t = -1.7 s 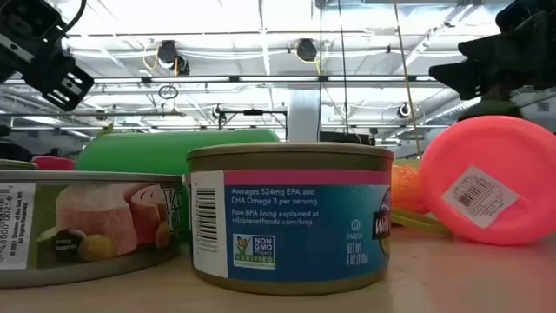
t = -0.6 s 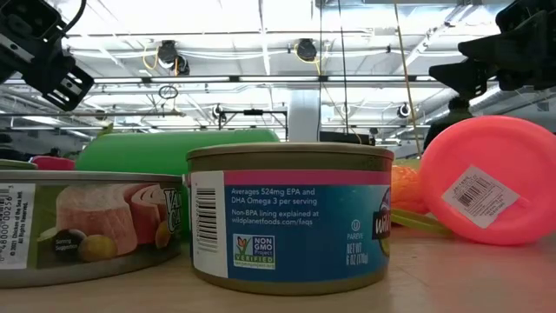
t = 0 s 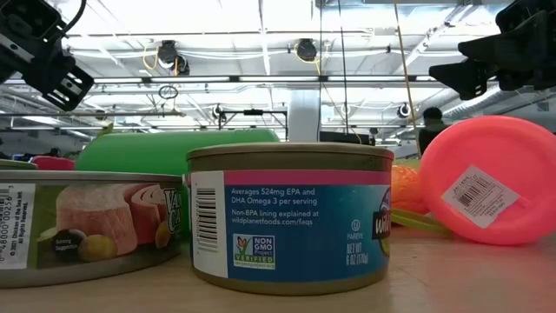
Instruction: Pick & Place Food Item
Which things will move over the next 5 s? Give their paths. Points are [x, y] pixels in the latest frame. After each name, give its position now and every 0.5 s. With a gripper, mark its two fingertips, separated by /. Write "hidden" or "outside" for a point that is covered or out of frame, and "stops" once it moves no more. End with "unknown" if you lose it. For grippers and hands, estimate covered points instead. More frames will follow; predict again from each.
robot's right gripper: [456, 80]/[429, 97] [456, 80]/[429, 97] [456, 80]/[429, 97] [456, 80]/[429, 97] [456, 80]/[429, 97] [456, 80]/[429, 97] [476, 51]/[438, 90] [477, 54]/[437, 89] [471, 44]/[434, 81] [443, 42]/[424, 83] outside/[433, 26]

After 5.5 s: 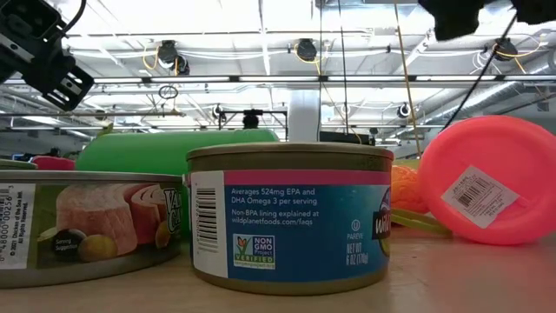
pink plastic bottle: [493, 179] [501, 180] [511, 181] [526, 183] [526, 183] [531, 164] [466, 121] [385, 73] [347, 83] [338, 108] [341, 139]
yellow squash: [401, 193] [396, 193] [390, 192] stops
robot's right gripper: outside/[411, 7] [516, 154]/[432, 141] outside/[489, 161] outside/[516, 183] outside/[543, 220] outside/[537, 180] [481, 62]/[446, 85] [374, 47]/[366, 59] [339, 61]/[344, 65] [331, 97]/[338, 92] [340, 157]/[341, 144]

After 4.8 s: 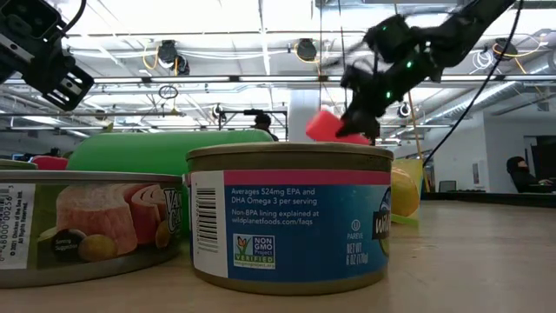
green plastic bottle: [194, 182] [194, 182] [194, 182] [194, 182] [194, 182] [194, 182] [194, 182] [194, 182] [194, 182] [209, 182] [214, 181]
robot's left gripper: [51, 34]/outside [51, 34]/outside [51, 34]/outside [68, 21]/outside outside [118, 22]/outside [136, 46]/[116, 9] [175, 28]/outside [156, 129]/[117, 110] [157, 162]/[118, 149] [160, 173]/[109, 159]
robot's right gripper: [337, 138]/[340, 127] [341, 160]/[342, 146] [341, 114]/[347, 112] [394, 5]/[373, 34] outside/[397, 3] outside/[433, 22] [471, 8]/[445, 30] [465, 7]/[441, 29] stops

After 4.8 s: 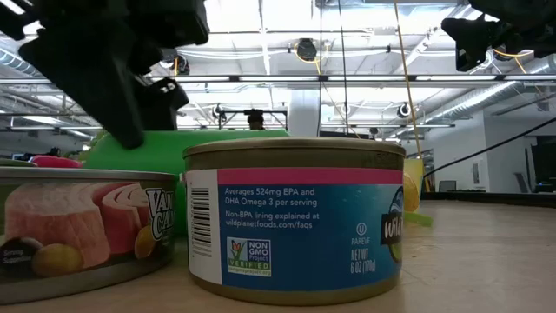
green plastic bottle: [212, 182] [217, 181] [222, 180] [231, 117] [256, 89] [255, 97] [244, 150] [243, 182] [265, 181] [281, 181] [281, 182]
yellow squash: [388, 192] [388, 192] [388, 192] [388, 192] [388, 192] [390, 193] [408, 191] [420, 190] stops
robot's left gripper: [159, 171]/[115, 156] [165, 186]/[115, 177] [158, 189]/[124, 183] [184, 115]/[164, 98] [209, 77]/[199, 62] [233, 49]/[226, 32] [220, 62]/[214, 49] [197, 86]/[165, 41] [201, 169]/[177, 140] [209, 172]/[189, 153] [204, 177]/[175, 145]
robot's right gripper: [465, 4]/[441, 25] [465, 4]/[441, 25] [465, 4]/[441, 25] [465, 4]/[441, 25] [456, 5]/[433, 28] [395, 54]/[384, 67] [368, 67]/[352, 89] [353, 53]/[323, 82] [343, 71]/[320, 88] [344, 76]/[321, 93] [345, 79]/[322, 95]

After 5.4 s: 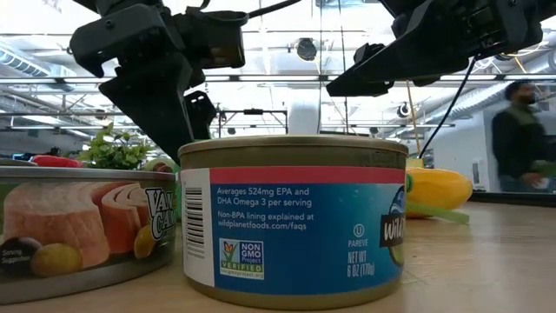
green plastic bottle: [291, 181] [288, 150] [286, 119] [283, 89] [289, 82] [293, 78] [302, 65] [319, 66] [334, 85] [345, 118] [354, 143]
robot's left gripper: [207, 178]/[187, 172] [212, 199]/[194, 204] [212, 133]/[200, 124] [217, 100]/[209, 89] [228, 91]/[221, 79] [231, 91]/[225, 79] [240, 50]/[230, 12] [216, 7]/outside [201, 47]/[195, 24] [204, 55]/[200, 34] [204, 56]/[199, 32]
robot's right gripper: [345, 79]/[322, 95] [347, 84]/[323, 98] [343, 79]/[322, 91] [360, 54]/[340, 73] [361, 63]/[341, 77] [352, 66]/[341, 74] [353, 57]/[343, 67] [363, 47]/[361, 55] [363, 84]/[368, 86] [365, 116]/[366, 119] [367, 145]/[368, 146]

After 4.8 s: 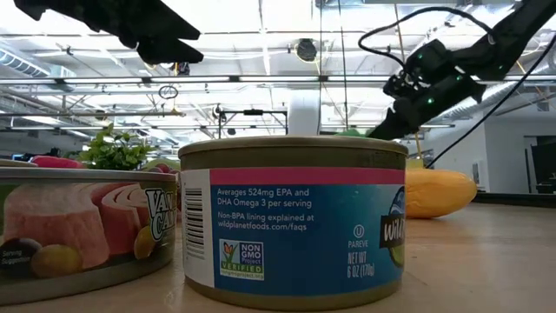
yellow squash: [427, 192] [427, 192] [427, 192] [427, 192] [427, 192] [424, 192] [417, 192] [409, 192] [404, 192] stops
robot's right gripper: [365, 142]/[367, 144] [368, 148]/[370, 150] [360, 130]/[365, 137] outside/[369, 30] outside [406, 110]/[399, 121] [429, 195]/[423, 191] [407, 191]/[402, 187] [408, 192]/[403, 188] [405, 193]/[401, 189] [405, 185]/[400, 182]

